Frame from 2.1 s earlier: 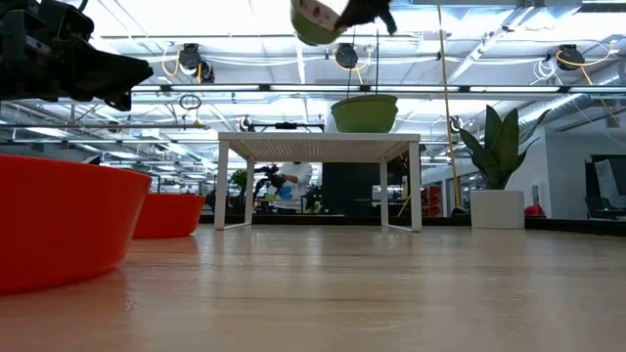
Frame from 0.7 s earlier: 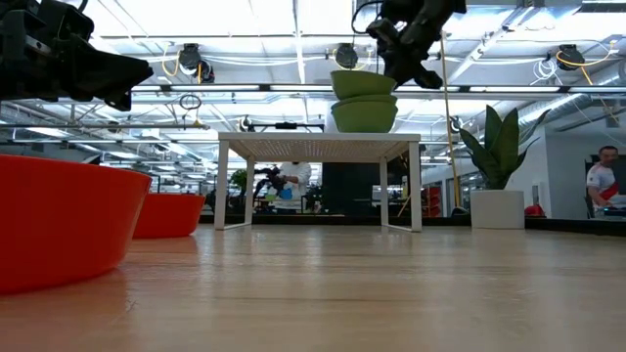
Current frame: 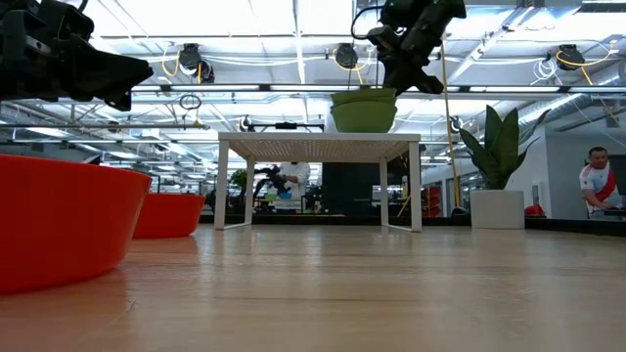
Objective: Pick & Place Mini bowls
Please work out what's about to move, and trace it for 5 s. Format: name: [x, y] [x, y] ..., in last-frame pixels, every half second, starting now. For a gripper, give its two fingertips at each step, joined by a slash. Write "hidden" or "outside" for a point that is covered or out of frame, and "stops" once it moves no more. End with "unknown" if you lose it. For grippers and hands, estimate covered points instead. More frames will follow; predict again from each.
robot's left gripper: [152, 70]/[147, 66] [152, 70]/[147, 66] [152, 70]/[147, 66] [152, 70]/[147, 66] [152, 70]/[147, 66] [152, 70]/[147, 66] [150, 44]/[145, 40] [149, 39]/[144, 34] [162, 53]/[160, 47] [170, 139]/[182, 127] [117, 187]/[144, 182]
robot's right gripper: [383, 99]/[385, 101] [372, 90]/[377, 93] [352, 41]/[355, 46] outside [509, 16]/[501, 24] [520, 22]/[511, 30] [514, 102]/[505, 107] [504, 57]/[496, 64] stops

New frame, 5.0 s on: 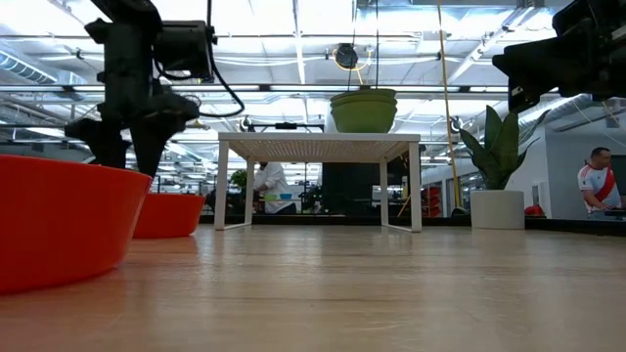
robot's left gripper: [117, 187]/[144, 182] [93, 198]/[123, 200] [90, 205]/[105, 207] [102, 205]/[107, 206] [115, 206]/[120, 207] [119, 206]/[123, 207] stops

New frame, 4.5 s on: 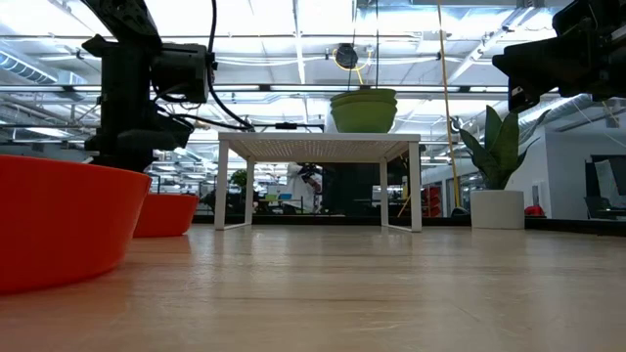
red mini bowl: [152, 215] [154, 215] [155, 215] [158, 215] [156, 215] [163, 197] [213, 108] [262, 19] [262, 67] [262, 108] [267, 115]
robot's left gripper: [122, 205]/[124, 206] [122, 205]/[125, 206] [117, 207]/[121, 207] [111, 207]/[115, 207] [108, 207]/[111, 207] [124, 190]/[124, 189] [197, 94]/[197, 94] [235, 30]/[235, 30] [245, 96]/[245, 96] [233, 110]/[234, 110] [238, 122]/[240, 121]

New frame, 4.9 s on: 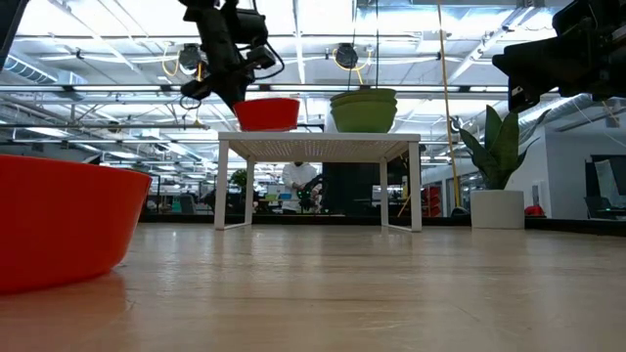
robot's left gripper: [238, 117]/[239, 117] [239, 128]/[242, 127] [238, 120]/[248, 114] [220, 85]/[229, 77] [175, 59]/[185, 52] [100, 68]/[108, 64] [19, 116]/[31, 115] outside outside outside outside/[16, 206]

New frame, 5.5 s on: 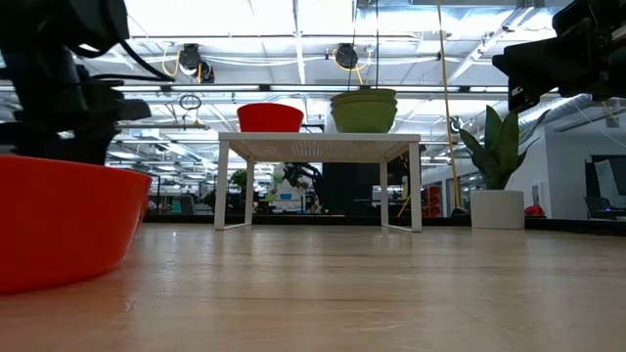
red mini bowl: [86, 215] [92, 215] [93, 215] hidden [100, 216] [128, 217] [163, 217] [155, 217] [145, 216] [136, 216] [136, 216]
robot's left gripper: [81, 198]/[98, 196] [97, 194]/[111, 193] [59, 184]/[75, 179] outside/[18, 198] [43, 217]/[63, 215] [119, 210]/[136, 206] [153, 201]/[167, 194] [108, 209]/[122, 202] [102, 214]/[117, 211] [96, 215]/[109, 213] [100, 214]/[109, 214]

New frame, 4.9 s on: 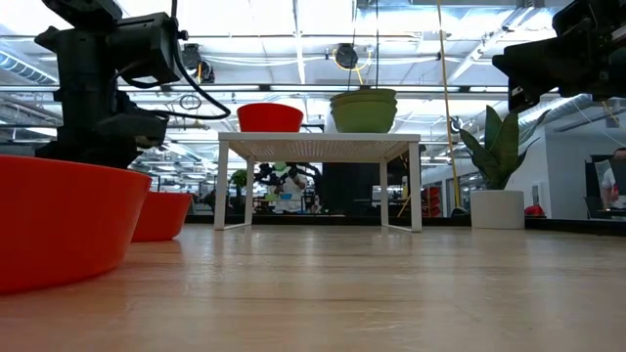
red mini bowl: [136, 216] [136, 216] [135, 216] [139, 216] [150, 142] [195, 59] [245, 31] [266, 70] [271, 95] [269, 106] [268, 100]
robot's left gripper: [99, 214]/[110, 213] [100, 214]/[109, 213] [103, 214]/[105, 214] [103, 212]/[104, 212] [124, 158]/[125, 158] [180, 50]/[180, 49] [226, 42]/[227, 42] [245, 89]/[245, 89] [244, 108]/[245, 107] [241, 110]/[245, 108] [250, 105]/[251, 104]

